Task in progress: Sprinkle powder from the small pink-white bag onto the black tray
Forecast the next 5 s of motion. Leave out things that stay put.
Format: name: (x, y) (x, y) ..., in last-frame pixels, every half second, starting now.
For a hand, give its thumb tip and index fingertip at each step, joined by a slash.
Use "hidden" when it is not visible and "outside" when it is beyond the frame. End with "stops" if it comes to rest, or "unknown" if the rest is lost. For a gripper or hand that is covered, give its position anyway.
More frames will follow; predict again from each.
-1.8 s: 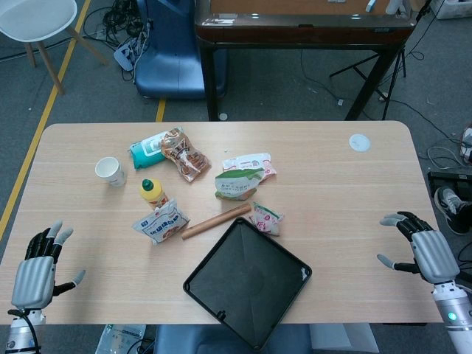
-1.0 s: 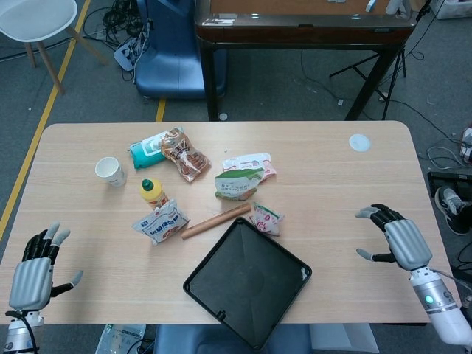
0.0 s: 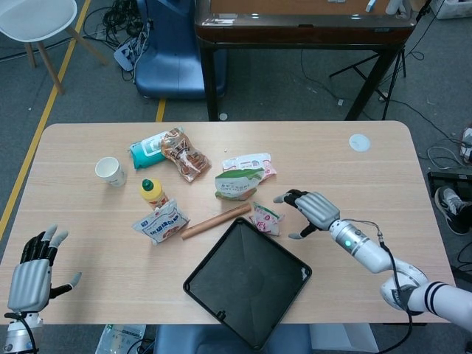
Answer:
small pink-white bag: (266, 220) (265, 220) (266, 220) (273, 222) (279, 225) (278, 228) (272, 225) (272, 225) (272, 224) (273, 219) (268, 222)
left robot hand: (80, 273)/(67, 232) (80, 273)/(66, 232) (80, 273)/(66, 232) (79, 273)/(65, 233) (78, 273)/(64, 233) (77, 274)/(63, 234) (75, 275)/(61, 235) (74, 276)/(60, 236) stops
right robot hand: (289, 235)/(274, 201) (272, 232)/(261, 201) (268, 231)/(256, 202) (278, 236)/(267, 207) (290, 243)/(278, 212) (299, 246)/(284, 213) (292, 242)/(279, 210) (284, 241)/(272, 210) (281, 239)/(271, 210) (280, 233)/(273, 210) (278, 234)/(269, 215)

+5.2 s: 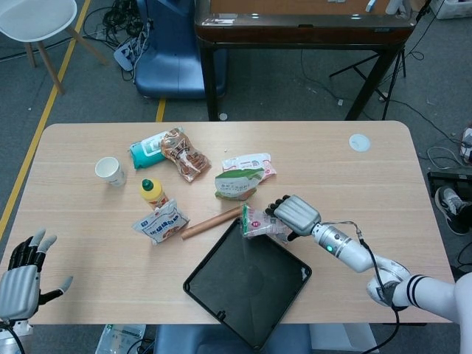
small pink-white bag: (266, 224) (264, 237) (270, 235) (277, 230) (275, 230) (272, 231) (275, 230) (287, 237) (304, 249) (315, 263) (314, 268)
left robot hand: (72, 277)/(56, 236) (71, 277)/(55, 237) (72, 278)/(55, 237) (71, 278)/(55, 238) (70, 279)/(54, 238) (69, 278)/(53, 238) (73, 277)/(58, 237) (76, 277)/(61, 236) (81, 276)/(67, 235) (88, 276)/(76, 234) (91, 276)/(79, 234)
right robot hand: (277, 235)/(268, 217) (279, 242)/(267, 231) (283, 240)/(272, 229) (286, 237)/(278, 225) (284, 236)/(276, 225) (285, 239)/(275, 227) (285, 243)/(279, 221) (295, 252)/(292, 224) (310, 265)/(308, 235) (322, 277)/(317, 248) (323, 283)/(316, 255)

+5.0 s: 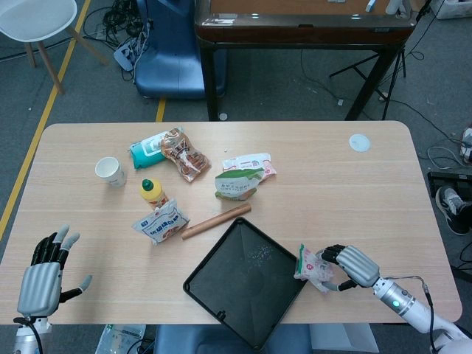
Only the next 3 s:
left robot hand: (91, 276)/(79, 234) (91, 277)/(79, 235) (90, 276)/(78, 234) (90, 276)/(78, 234) (88, 275)/(75, 233) (81, 274)/(68, 232) (81, 272)/(69, 229)
right robot hand: (323, 283)/(316, 255) (327, 287)/(313, 253) (331, 283)/(315, 249) (338, 272)/(329, 242) (343, 267)/(334, 236) (364, 255)/(358, 226) (398, 251)/(401, 220)

